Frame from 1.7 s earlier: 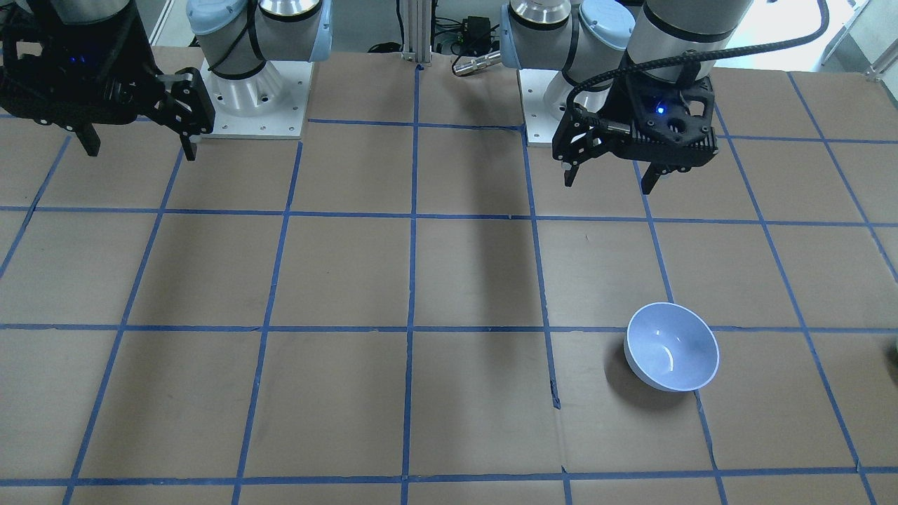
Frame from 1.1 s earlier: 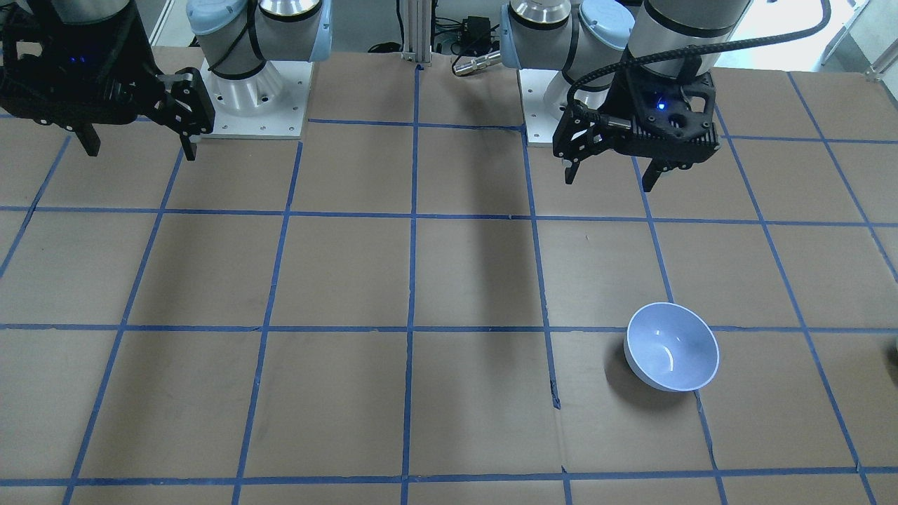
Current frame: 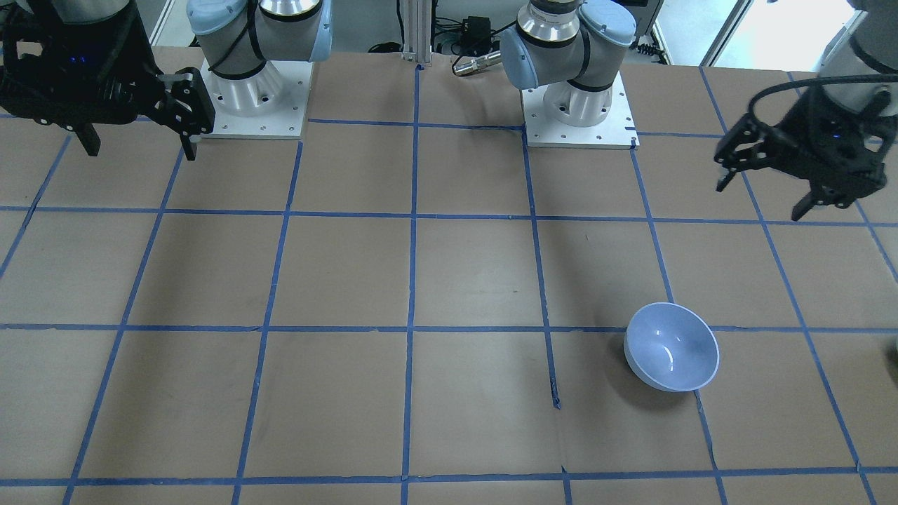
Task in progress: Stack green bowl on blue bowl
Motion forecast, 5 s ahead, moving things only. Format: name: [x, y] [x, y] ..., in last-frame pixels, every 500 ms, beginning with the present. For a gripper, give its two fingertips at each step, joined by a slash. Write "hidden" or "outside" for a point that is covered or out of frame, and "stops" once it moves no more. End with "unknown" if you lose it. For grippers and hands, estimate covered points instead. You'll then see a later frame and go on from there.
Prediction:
robot's left gripper: [797, 217]/[730, 190] [867, 232]/[811, 197] outside/[865, 222] outside/[890, 234] outside outside outside outside/[897, 292] outside outside outside

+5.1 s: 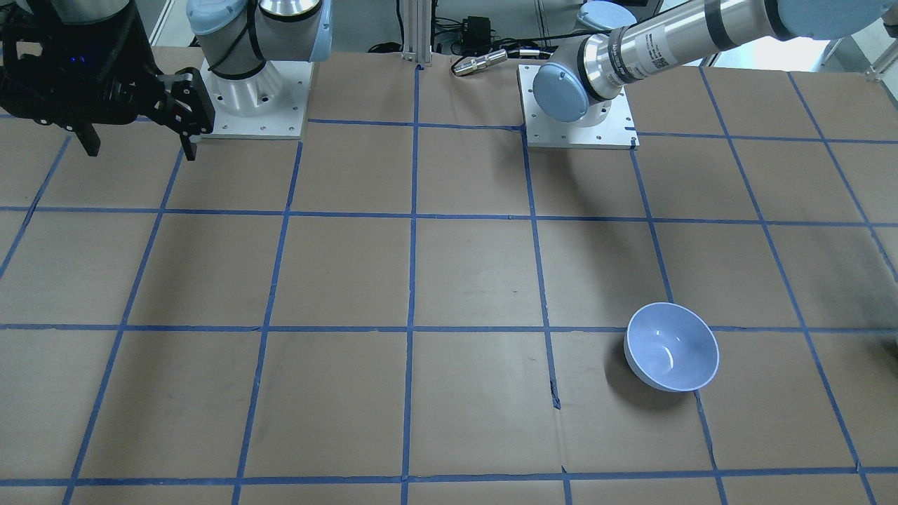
green bowl: hidden hidden hidden hidden [897, 359] [826, 345] [744, 329] [692, 323] [685, 332] [679, 341] [676, 344]
robot's left gripper: outside outside outside outside outside [813, 303]/[812, 300] [710, 278]/[709, 275] [673, 290]/[672, 288] [674, 295]/[673, 293] [672, 298]/[671, 294] [687, 312]/[670, 277]

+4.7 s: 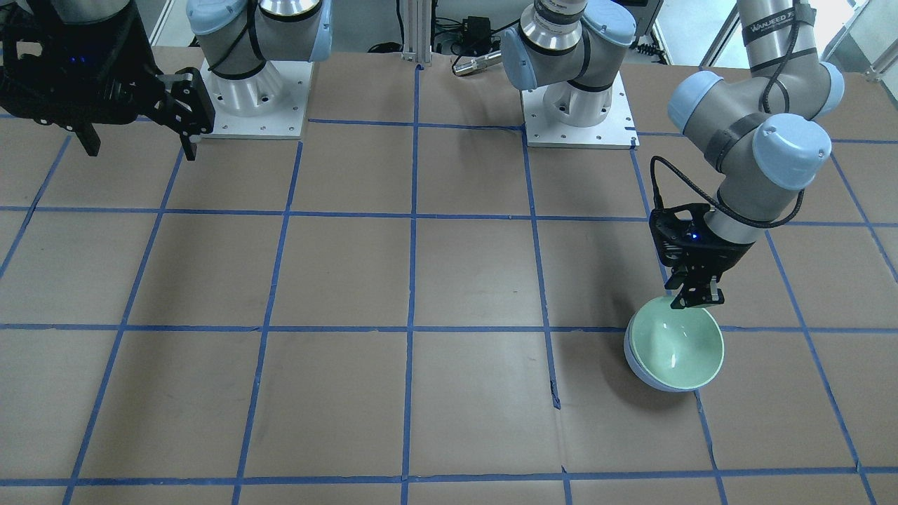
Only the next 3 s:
robot's left gripper: [673, 301]/[671, 294] [693, 310]/[668, 267] [682, 276]/[639, 230] [666, 253]/[607, 218] [645, 217]/[580, 197] [648, 188]/[580, 180] [637, 174]/[571, 168]

